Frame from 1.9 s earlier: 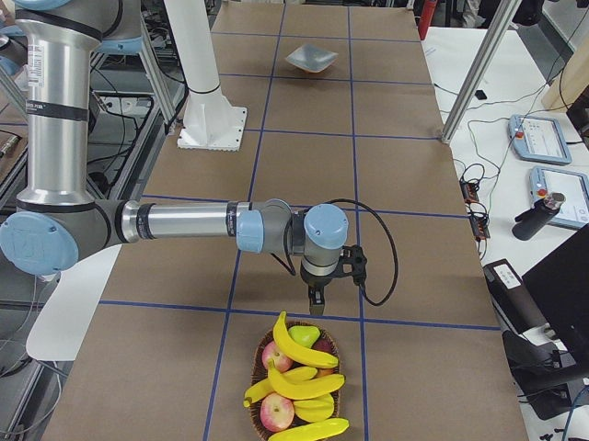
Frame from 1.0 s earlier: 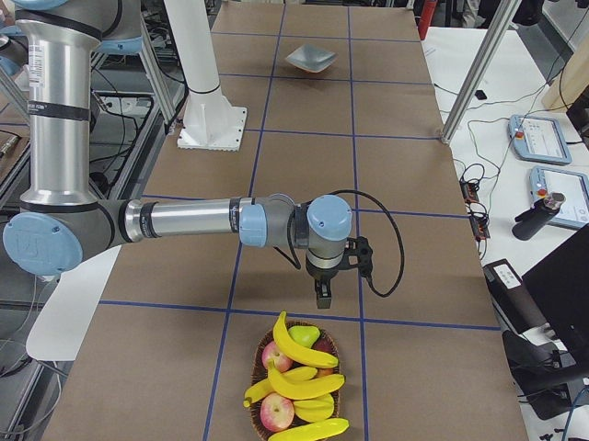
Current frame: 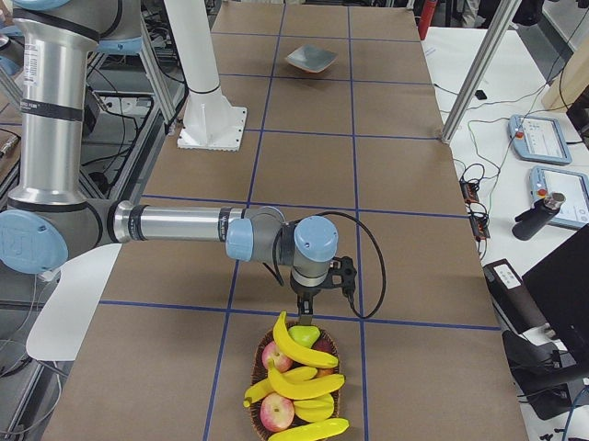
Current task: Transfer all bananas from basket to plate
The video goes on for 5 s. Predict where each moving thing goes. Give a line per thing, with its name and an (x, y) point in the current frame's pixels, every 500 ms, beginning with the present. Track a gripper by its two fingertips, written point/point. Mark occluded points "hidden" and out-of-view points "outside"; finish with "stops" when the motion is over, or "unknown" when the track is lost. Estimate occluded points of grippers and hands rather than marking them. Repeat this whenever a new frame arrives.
yellow banana: (299, 347) (299, 347) (299, 347) (299, 347) (299, 348) (300, 348) (300, 349) (303, 347) (306, 345) (321, 316) (346, 260)
robot's right gripper: (302, 285)/(303, 317) (298, 302)/(297, 335) (295, 312)/(285, 344) (291, 315)/(275, 344) (288, 316)/(269, 343) (289, 321)/(269, 348) (288, 331)/(269, 358) (292, 335)/(273, 361) (293, 336)/(284, 348) (302, 330)/(293, 342) (332, 298)/(326, 311)

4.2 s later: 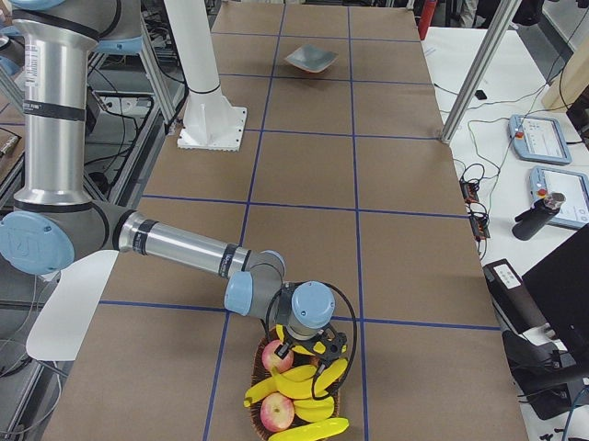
yellow banana: (307, 345) (333, 289) (359, 233) (361, 180) (343, 131) (332, 111) (321, 93) (312, 80) (315, 86) stops
robot's left gripper: outside outside outside (347, 5)/(349, 11) (356, 20)/(363, 22) (350, 42)/(357, 38) (349, 46)/(357, 35) (338, 56)/(348, 40) (339, 63)/(349, 47) (342, 76)/(352, 62) (334, 87)/(344, 73)
robot's right gripper: (296, 334)/(287, 346) (311, 322)/(303, 335) (354, 253)/(349, 264) (352, 168)/(347, 176) (332, 127)/(328, 136) (315, 100)/(312, 110) (310, 84)/(309, 94) (314, 75)/(313, 86) (313, 85)/(310, 95) (309, 88)/(307, 98) (308, 88)/(306, 98)

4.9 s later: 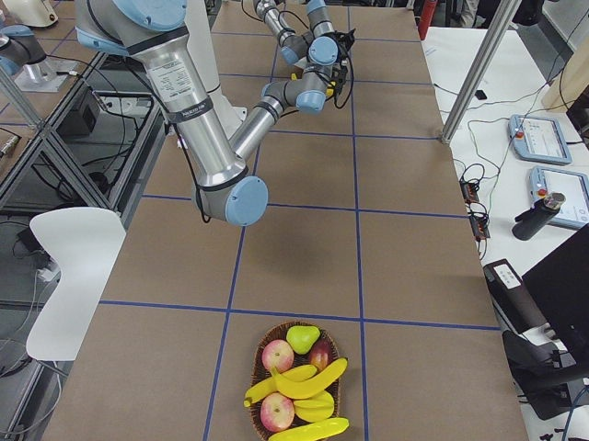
yellow banana: (313, 89) (312, 89) (312, 89) (312, 89) (312, 89) (311, 89) (315, 84) (319, 79) (322, 73) (320, 64) (318, 56)
robot's left gripper: (335, 86)/(345, 72) (332, 91)/(341, 78) (330, 94)/(338, 82) (329, 96)/(337, 85) (330, 96)/(334, 90) (329, 96)/(333, 90) (329, 97)/(333, 92) (331, 99)/(334, 95) (344, 70)/(347, 67) (339, 62)/(340, 62) (331, 55)/(331, 57)
robot's right gripper: (308, 88)/(306, 97) (308, 89)/(305, 98) (308, 89)/(305, 99) (307, 89)/(305, 99) (307, 90)/(305, 100) (309, 85)/(304, 102) (313, 81)/(306, 103) (325, 81)/(317, 104) (342, 103)/(335, 128) (359, 147)/(360, 172) (357, 175)/(361, 198)

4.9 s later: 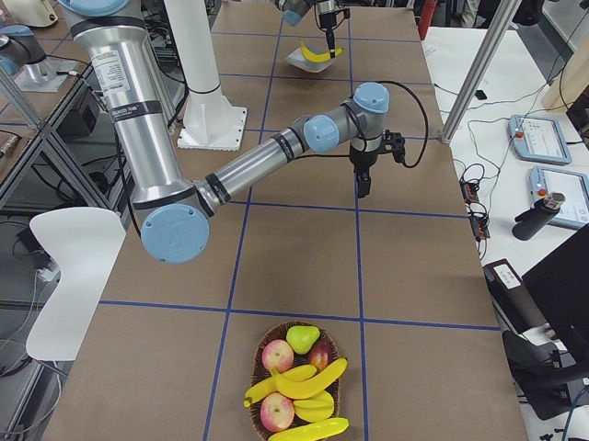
robot's left gripper: (332, 57)/(332, 58) (327, 51)/(327, 53) (325, 52)/(325, 54) (327, 55)/(326, 59) (328, 48)/(328, 54) (340, 37)/(341, 42) (343, 36)/(344, 41) stops
robot's right gripper: (357, 173)/(361, 195) (357, 185)/(360, 208) (356, 188)/(359, 212) (355, 189)/(358, 213) (355, 199)/(359, 223) (343, 255)/(352, 283) (337, 315)/(348, 347) (327, 349)/(337, 383) (317, 356)/(326, 391) (322, 355)/(331, 388) (324, 357)/(333, 390)

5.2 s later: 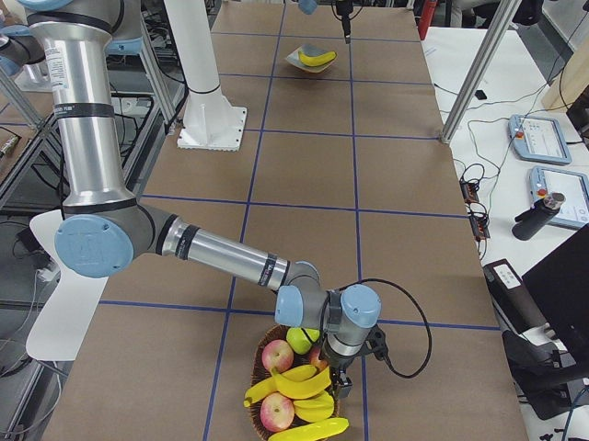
yellow banana: (308, 385) (312, 382) (316, 379) (331, 358) (356, 321) (372, 272) (374, 202) (368, 151) (350, 127) (337, 111) (331, 105)
robot's left gripper: (345, 37)/(347, 43) (346, 37)/(347, 43) (346, 37)/(347, 43) (346, 38)/(348, 43) (346, 38)/(348, 43) (346, 38)/(348, 43) (353, 42)/(355, 47) (355, 59)/(355, 62) (348, 70)/(345, 70) (338, 78)/(334, 77) (327, 88)/(323, 87)
robot's right gripper: (322, 359)/(332, 391) (320, 363)/(329, 392) (324, 369)/(330, 386) (337, 365)/(343, 382) (373, 329)/(378, 344) (392, 268)/(397, 282) (387, 198)/(388, 210) (371, 141)/(369, 151) (348, 121)/(348, 130) (336, 104)/(337, 114) (332, 98)/(333, 108)

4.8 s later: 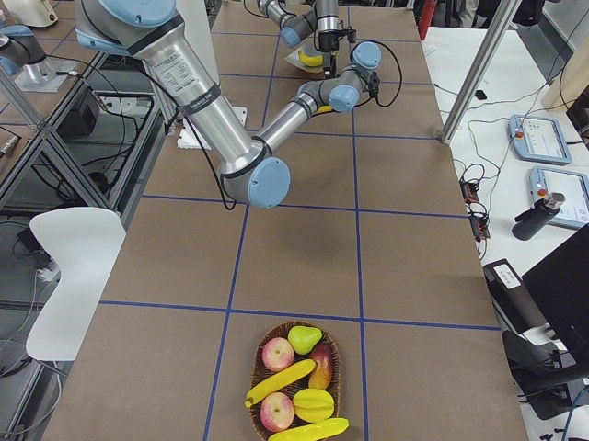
yellow banana: (331, 106) (330, 105) (329, 104) (328, 104) (328, 104) (327, 104) (326, 109) (326, 114) (326, 109) (325, 93) (325, 80)
robot's left gripper: (333, 83)/(329, 82) (320, 94)/(316, 94) (316, 98)/(311, 98) (316, 100)/(312, 100) (316, 101)/(312, 101) (315, 103)/(312, 103) (313, 105)/(311, 105) (313, 106)/(311, 106) (313, 105)/(311, 106) (315, 99)/(314, 99) (318, 72)/(317, 72)
robot's right gripper: (333, 100)/(334, 110) (332, 97)/(333, 107) (331, 98)/(332, 107) (330, 98)/(331, 108) (329, 98)/(330, 107) (328, 98)/(329, 108) (326, 97)/(327, 107) (325, 90)/(327, 111) (326, 87)/(328, 110) (339, 88)/(339, 112) (353, 98)/(351, 122)

